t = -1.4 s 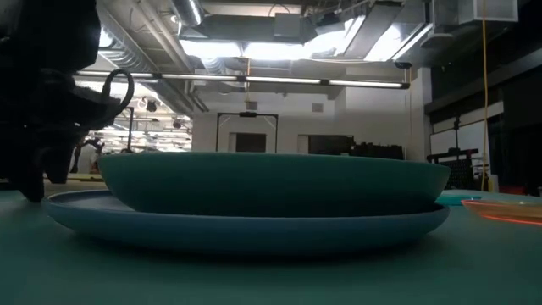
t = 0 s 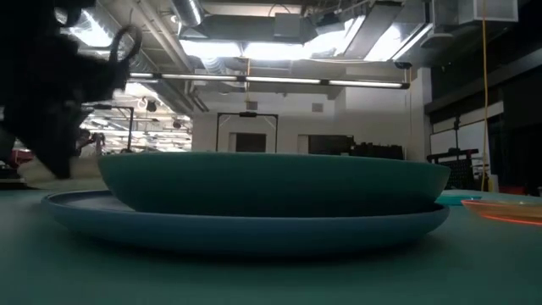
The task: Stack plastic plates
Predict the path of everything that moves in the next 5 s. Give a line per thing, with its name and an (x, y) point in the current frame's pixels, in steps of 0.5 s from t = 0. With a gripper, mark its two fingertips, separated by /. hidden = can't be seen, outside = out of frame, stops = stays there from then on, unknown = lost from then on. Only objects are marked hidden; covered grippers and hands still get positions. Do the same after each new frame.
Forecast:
beige plate: (78, 174) (138, 142) (198, 110) (244, 99) (251, 120) (254, 140) hidden hidden hidden hidden hidden
robot's left gripper: (67, 176)/(66, 176) (106, 101)/(104, 101) (147, 63)/(145, 63) (183, 107)/(181, 107) (192, 132)/(190, 133) (176, 164)/(174, 165) (171, 111)/(150, 113) (169, 27)/(157, 26) (154, 60)/(150, 60) (129, 124)/(128, 128) (138, 149)/(138, 156)
robot's right gripper: outside outside outside outside outside outside outside outside outside outside (372, 11)/(362, 22)

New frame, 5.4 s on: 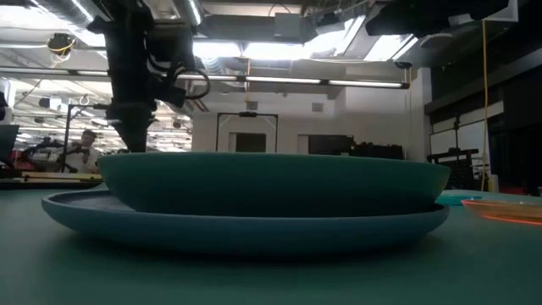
translucent teal plate: hidden hidden hidden hidden hidden hidden hidden hidden (251, 68) (267, 76) (268, 113)
robot's left gripper: (144, 155)/(142, 160) (154, 157)/(151, 161) (149, 176)/(147, 182) (148, 182)/(145, 188) (147, 190)/(144, 194) (158, 185)/(158, 185) (191, 150)/(191, 150) (205, 93)/(205, 94) (214, 55)/(214, 55) (220, 40)/(220, 40) (197, 153)/(197, 154)
robot's right gripper: (375, 18)/(364, 29) (374, 19)/(364, 30) (375, 22)/(366, 35) (366, 18)/(358, 30) (367, 19)/(358, 30) (367, 17)/(358, 29) (373, 23)/(363, 34) (378, 20)/(366, 32) outside outside outside

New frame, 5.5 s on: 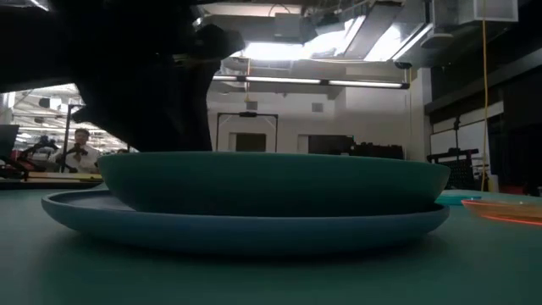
translucent orange plate: (514, 211) (514, 211) (514, 211) (514, 211) (514, 211) (514, 211) (514, 211) (514, 211) (502, 191) (490, 171) (468, 122)
robot's left gripper: (207, 186)/(206, 188) (171, 126)/(150, 134) (122, 67)/(93, 70) outside outside outside outside outside outside stops
robot's right gripper: outside outside outside outside outside outside outside outside outside outside (489, 97)/(489, 97)

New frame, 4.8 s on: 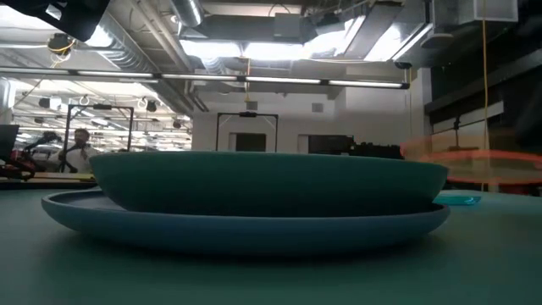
translucent orange plate: (483, 158) (434, 80) (367, 58) (303, 89) (259, 117) (257, 141) hidden hidden hidden hidden hidden
robot's left gripper: outside outside outside outside outside outside outside outside outside outside (173, 23)/(158, 3)
robot's right gripper: (511, 141)/(511, 141) (470, 53)/(470, 53) (401, 18)/(401, 18) (334, 68)/(334, 68) (285, 80)/(285, 80) (283, 143)/(283, 143) (282, 143)/(277, 139) (359, 77)/(340, 77) (409, 119)/(397, 116) (412, 171)/(408, 164) (408, 182)/(409, 175)

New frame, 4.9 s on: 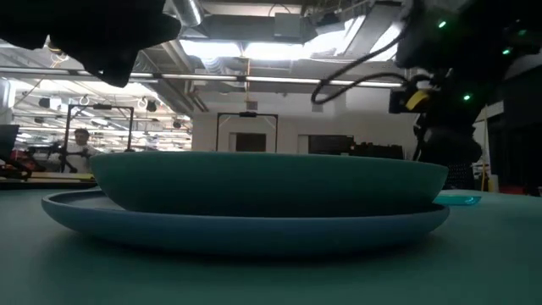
translucent teal plate: (445, 199) (445, 199) (445, 199) (440, 199) (432, 198) (415, 196) hidden hidden (301, 103) (271, 111) (259, 141)
robot's left gripper: (173, 22)/(158, 2) (173, 14)/outside (172, 15)/outside (172, 15)/outside (172, 15)/outside (172, 15)/outside (172, 15)/outside (172, 13)/outside outside outside outside
robot's right gripper: (409, 181)/(408, 174) (411, 187)/(413, 181) (411, 188)/(414, 183) (406, 200)/(411, 194) (407, 196)/(408, 196) (399, 195)/(399, 195) (377, 180)/(377, 180) (351, 128)/(351, 128) (352, 70)/(352, 70) (321, 102)/(321, 102) (309, 150)/(309, 150)

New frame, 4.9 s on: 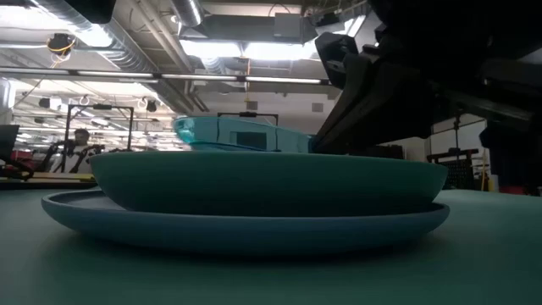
robot's left gripper: outside outside outside outside (268, 104)/(270, 101) (258, 147)/(259, 149) (243, 178)/(243, 181) (249, 189)/(248, 194) (249, 193)/(247, 197) (250, 189)/(250, 190) (256, 134)/(256, 134)
robot's right gripper: (309, 150)/(309, 150) (302, 143)/(302, 142) (315, 124)/(298, 121) (333, 57)/(318, 62) (351, 134)/(340, 127) (369, 103)/(360, 100) (359, 126)/(355, 124) (359, 125)/(355, 124) (360, 125)/(356, 124) (361, 129)/(357, 128) (362, 131)/(358, 131)

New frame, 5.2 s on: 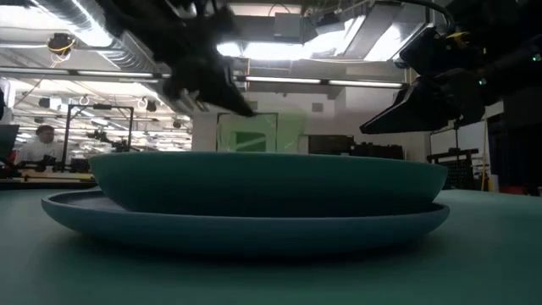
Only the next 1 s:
translucent green plate: (259, 132) (251, 104) (245, 81)
robot's left gripper: (251, 114)/(251, 114) (229, 66)/(229, 66) (212, 26)/(211, 26)

